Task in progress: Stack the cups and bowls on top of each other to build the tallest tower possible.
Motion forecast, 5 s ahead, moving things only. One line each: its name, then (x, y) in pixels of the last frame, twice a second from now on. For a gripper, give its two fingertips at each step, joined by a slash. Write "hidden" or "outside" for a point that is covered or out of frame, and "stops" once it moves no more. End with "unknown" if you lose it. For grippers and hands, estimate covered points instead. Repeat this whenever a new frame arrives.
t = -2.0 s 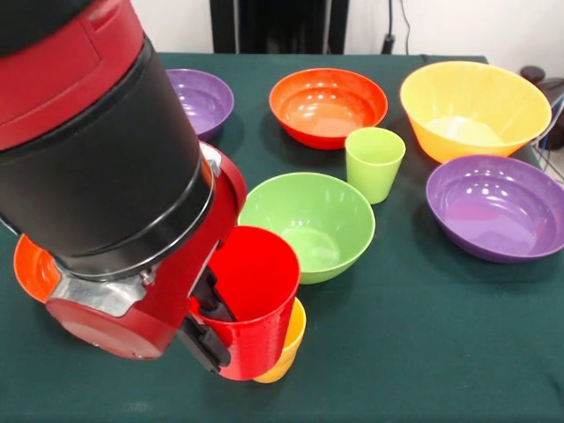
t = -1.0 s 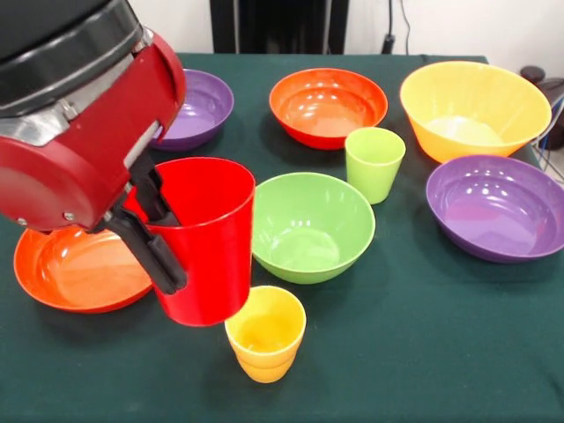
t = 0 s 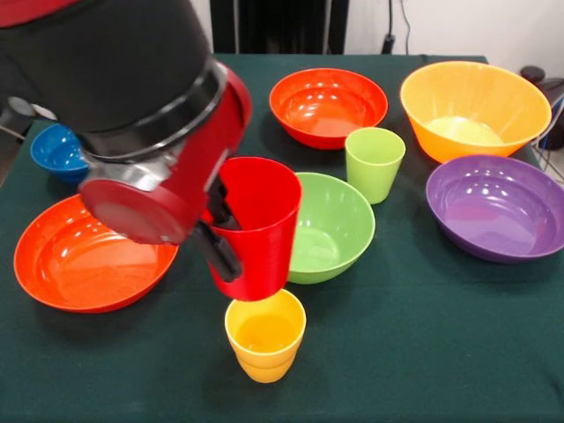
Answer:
red cup: (249, 227) (319, 236) (337, 250) (290, 265) (268, 269) (264, 270) (273, 269) (300, 269) (317, 267) (334, 264) (335, 266)
gripper: (245, 255)/(245, 255) (316, 266)/(316, 266) (334, 279)/(334, 279) (279, 298)/(279, 298) (250, 304)/(250, 304) (250, 304)/(250, 304) (257, 305)/(257, 305) (289, 304)/(289, 304) (304, 302)/(304, 302) (323, 298)/(323, 298) (323, 299)/(323, 299)

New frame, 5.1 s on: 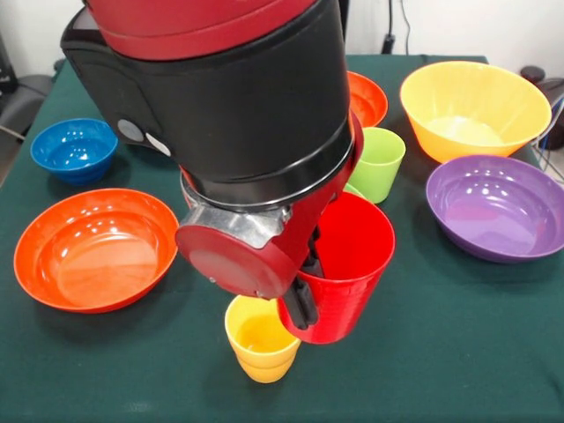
red cup: (335, 266) (335, 268) (330, 272) (318, 278) (288, 282) (275, 281) (277, 283) (276, 284) (271, 284) (262, 283) (254, 281)
gripper: (324, 299)/(324, 299) (319, 303)/(319, 303) (320, 304)/(320, 304) (310, 312)/(310, 312) (278, 318)/(278, 318) (257, 319)/(257, 319) (259, 319)/(259, 319) (260, 322)/(260, 322) (255, 322)/(255, 322) (245, 321)/(245, 321) (236, 320)/(236, 320)

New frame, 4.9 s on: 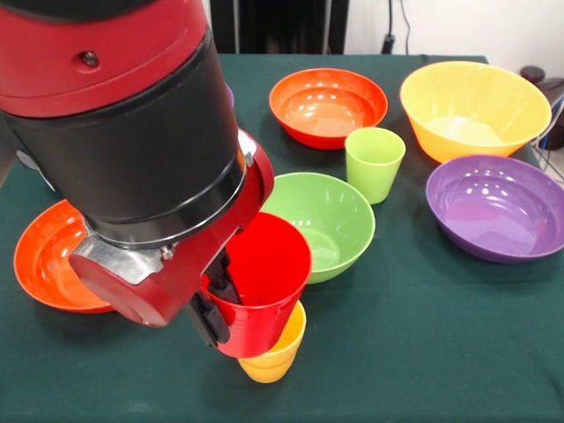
red cup: (255, 282) (253, 279) (252, 276) (259, 273) (266, 266) (263, 264) (262, 264) (264, 264) (269, 266) (279, 270) (285, 278)
gripper: (236, 320)/(236, 320) (236, 316)/(236, 316) (238, 312)/(238, 312) (249, 307)/(249, 307) (258, 300)/(258, 300) (255, 298)/(255, 298) (253, 298)/(253, 298) (256, 298)/(256, 298) (260, 299)/(260, 299) (271, 303)/(271, 303) (276, 313)/(276, 313)

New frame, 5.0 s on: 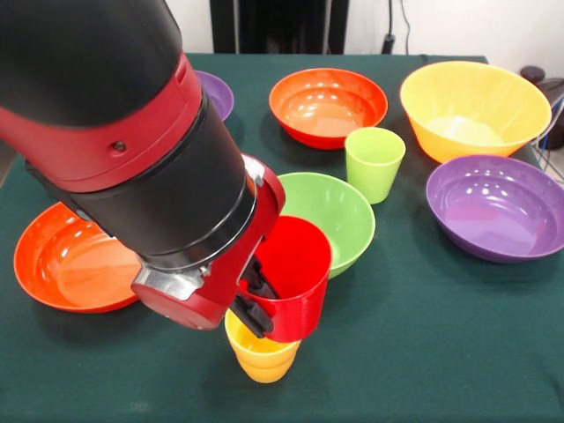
red cup: (285, 278) (276, 286) (276, 289) (277, 291) (279, 295) (277, 296) (268, 296) (250, 298) (231, 300) (220, 290) (224, 288)
gripper: (276, 313)/(276, 313) (265, 322)/(265, 322) (265, 325)/(265, 325) (267, 327)/(267, 327) (270, 331)/(270, 331) (268, 331)/(268, 331) (260, 331)/(260, 331) (239, 334)/(239, 334) (221, 334)/(221, 334) (215, 322)/(215, 322) (221, 319)/(221, 319)

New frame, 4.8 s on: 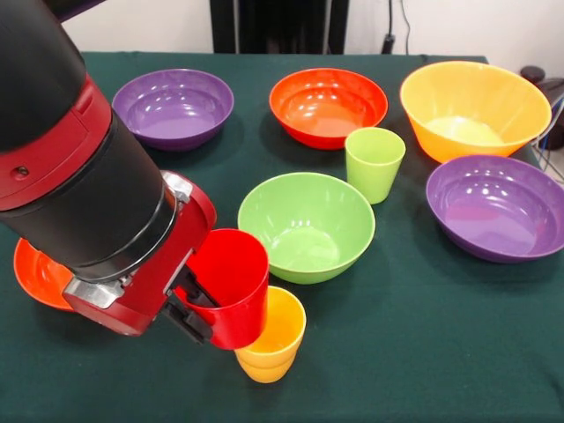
red cup: (221, 288) (228, 288) (228, 297) (225, 296) (221, 295) (226, 295) (226, 297) (213, 296) (201, 289) (200, 282) (206, 276)
gripper: (217, 320)/(217, 320) (225, 319)/(225, 319) (224, 329)/(224, 329) (223, 326)/(223, 326) (219, 323)/(219, 323) (223, 327)/(223, 327) (225, 326)/(225, 326) (206, 324)/(206, 324) (195, 316)/(195, 316) (189, 309)/(189, 309) (198, 302)/(198, 302)

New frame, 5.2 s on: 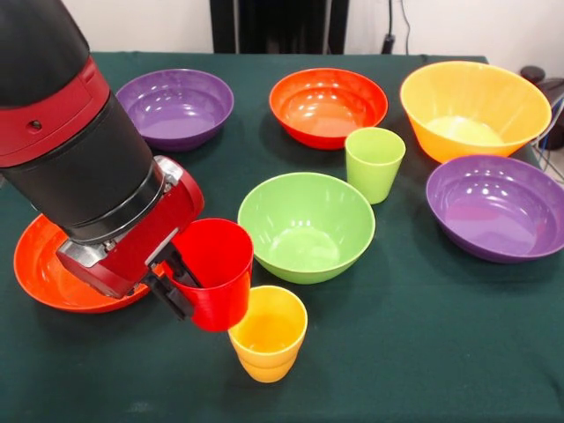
red cup: (209, 274) (226, 275) (273, 273) (307, 276) (306, 290) (278, 296) (260, 293) (257, 292) (262, 292) (264, 287) (254, 282)
gripper: (199, 301)/(199, 301) (215, 302)/(215, 302) (259, 300)/(259, 300) (312, 301)/(312, 301) (300, 318)/(300, 318) (262, 326)/(262, 326) (248, 323)/(248, 323) (245, 320)/(245, 320) (249, 320)/(249, 320) (252, 316)/(252, 316) (242, 309)/(242, 309)

